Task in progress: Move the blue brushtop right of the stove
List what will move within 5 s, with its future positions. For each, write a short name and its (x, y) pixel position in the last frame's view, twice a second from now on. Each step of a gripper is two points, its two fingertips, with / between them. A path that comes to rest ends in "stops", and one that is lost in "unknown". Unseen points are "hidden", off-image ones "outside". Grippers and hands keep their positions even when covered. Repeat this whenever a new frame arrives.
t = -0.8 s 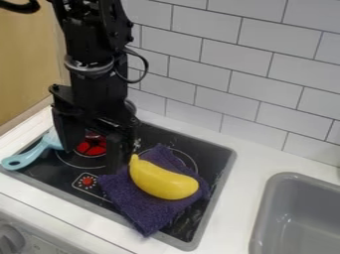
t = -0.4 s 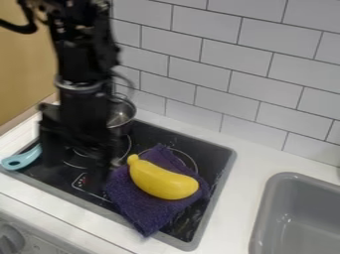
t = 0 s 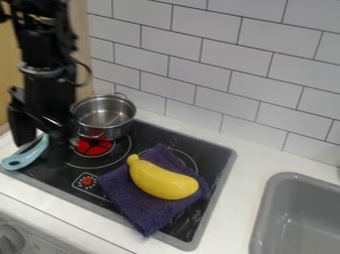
blue dish brush: (38, 149) (38, 149) (38, 149) (38, 149) (28, 146) (18, 130) (87, 114) (160, 114) (200, 132) (203, 144) (203, 146)
black robot gripper: (20, 146)/(55, 166) (22, 146)/(51, 166) (23, 146)/(47, 166) (27, 148)/(43, 165) (18, 149)/(29, 161) (9, 132)/(21, 145) (75, 122)/(96, 127) (152, 126)/(173, 122) (197, 143)/(212, 135) (195, 147)/(213, 137) (189, 133)/(215, 123)

